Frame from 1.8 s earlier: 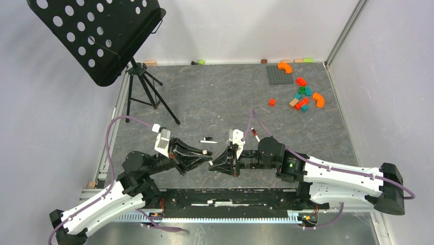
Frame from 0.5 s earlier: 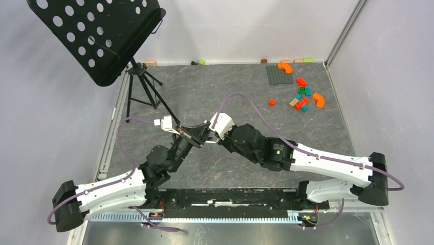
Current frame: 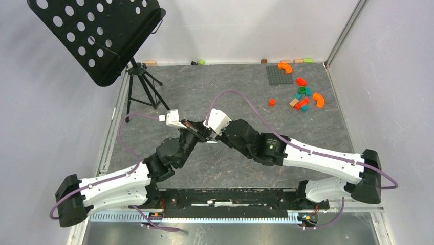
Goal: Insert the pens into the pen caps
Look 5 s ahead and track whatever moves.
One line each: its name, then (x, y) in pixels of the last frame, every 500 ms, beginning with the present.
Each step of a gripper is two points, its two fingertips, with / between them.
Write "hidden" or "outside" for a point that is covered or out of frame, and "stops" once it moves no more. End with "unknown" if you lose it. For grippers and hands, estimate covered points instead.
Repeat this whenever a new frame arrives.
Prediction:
black pen cap: hidden (220, 125) (227, 133) (230, 140) (235, 141) (235, 143) (240, 138) hidden hidden hidden hidden
robot's left gripper: (217, 120)/(217, 120) (225, 126)/(225, 126) (231, 135)/(231, 135) (233, 141)/(233, 141) (237, 145)/(237, 145) (239, 143)/(239, 143) (226, 148)/(238, 155) (204, 151)/(218, 157) (194, 155)/(210, 161) (189, 153)/(206, 157) (179, 150)/(196, 153)
robot's right gripper: (221, 128)/(221, 127) (223, 134)/(223, 134) (226, 142)/(227, 142) (228, 148)/(228, 147) (232, 151)/(232, 151) (235, 150)/(235, 150) (239, 145)/(239, 144) (248, 145)/(249, 145) (245, 138)/(257, 133) (241, 129)/(254, 121) (226, 149)/(232, 137)

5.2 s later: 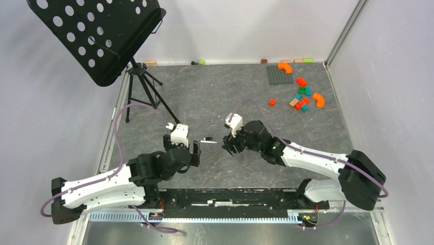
white pen: (209, 142) (209, 142) hidden hidden hidden hidden hidden (222, 156) (225, 157) (228, 154) (229, 154)
robot's left gripper: (181, 146)/(199, 150) (193, 137)/(209, 141) (203, 137)/(218, 140) (204, 138)/(219, 141) (205, 149)/(219, 151) (210, 149)/(218, 151) (219, 151)/(219, 151) (221, 157)/(221, 157) (226, 153)/(226, 153) stops
robot's right gripper: (223, 145)/(231, 135) (241, 156)/(250, 147) (241, 159)/(250, 150) (240, 160)/(249, 152) (240, 161)/(248, 152) (239, 162)/(247, 153) (239, 161)/(247, 153) (242, 159)/(250, 151) (239, 160)/(246, 151) (236, 164)/(239, 153) (232, 166)/(233, 157)

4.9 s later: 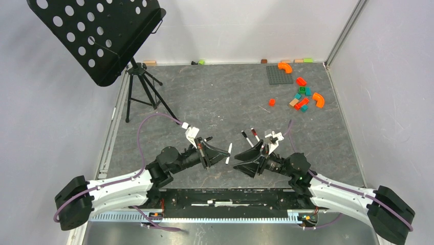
white pen: (229, 154) (229, 154) (228, 154) (227, 155) (223, 162) (222, 167) (222, 165) (219, 162) stops
robot's left gripper: (229, 153)/(229, 153) (229, 153)/(229, 153) (228, 154)/(228, 154) (227, 155)/(227, 155) (216, 150)/(220, 157) (219, 155)/(223, 159) (222, 158)/(222, 158) (218, 155)/(218, 155) stops
robot's right gripper: (233, 165)/(234, 157) (228, 170)/(228, 162) (223, 167)/(223, 161) (221, 162)/(221, 162) (220, 169)/(220, 169) (221, 172)/(221, 172) (220, 174)/(223, 167) (220, 169)/(223, 160) (219, 169)/(221, 161) stops

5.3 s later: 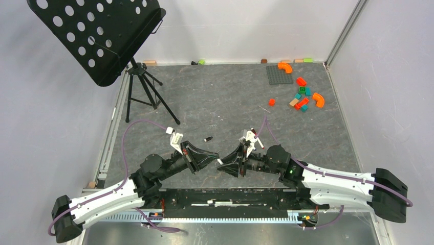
white pen: (220, 161) (220, 161) (219, 161) (224, 156) (231, 153) (238, 152) (242, 152) (242, 153) (242, 153) (249, 152) (252, 151)
robot's left gripper: (219, 154)/(219, 154) (219, 154)/(219, 154) (218, 154)/(219, 155) (207, 148)/(214, 154) (196, 146)/(212, 148) (194, 144)/(212, 137) (195, 143)/(209, 135) (200, 141)/(211, 137) (207, 138)/(214, 137) (213, 147)/(220, 151) (208, 142)/(220, 151)
robot's right gripper: (217, 167)/(219, 162) (217, 166)/(218, 163) (217, 164)/(217, 164) (223, 160)/(223, 159) (233, 156)/(233, 155) (239, 155)/(239, 155) (242, 156)/(242, 156) (242, 157)/(242, 157) (242, 157)/(242, 157) (250, 155)/(250, 155) (252, 155)/(252, 155)

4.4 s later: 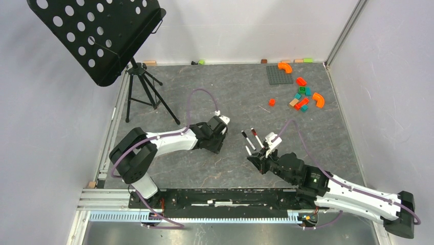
white pen: (249, 152) (252, 151) (254, 150) stops
black pen cap: hidden hidden hidden (216, 151) (216, 151) (216, 151) hidden hidden hidden (207, 160) (207, 160)
robot's left gripper: (212, 145)/(219, 149) (210, 144)/(221, 153) (183, 132)/(202, 129) (200, 148)/(215, 143) (209, 150)/(220, 147) (216, 149)/(217, 148) (213, 150)/(214, 150) (207, 157)/(208, 157) (200, 157)/(212, 159) (203, 156)/(210, 158) (205, 157)/(210, 159)

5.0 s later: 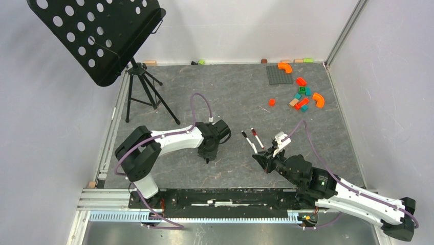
white pen: (255, 150) (255, 150) (255, 150) (253, 150) (247, 150) (238, 152) (230, 157) (224, 162) (221, 163) stops
black pen cap: (207, 160) (207, 160) (207, 160) (206, 160) hidden hidden hidden (207, 147) (210, 150) stops
robot's left gripper: (205, 157)/(210, 158) (206, 157)/(210, 158) (207, 157)/(209, 157) (203, 158)/(204, 158) (198, 148)/(199, 149) (193, 142)/(194, 142) (201, 142)/(202, 142) (208, 143)/(208, 144) (211, 147)/(211, 148) stops
robot's right gripper: (254, 154)/(254, 154) (254, 154)/(254, 154) (254, 154)/(254, 154) (253, 154)/(253, 154) (246, 154)/(246, 154) (234, 156)/(235, 156) (225, 162)/(225, 162) (222, 166)/(222, 166) (220, 167)/(220, 167) stops

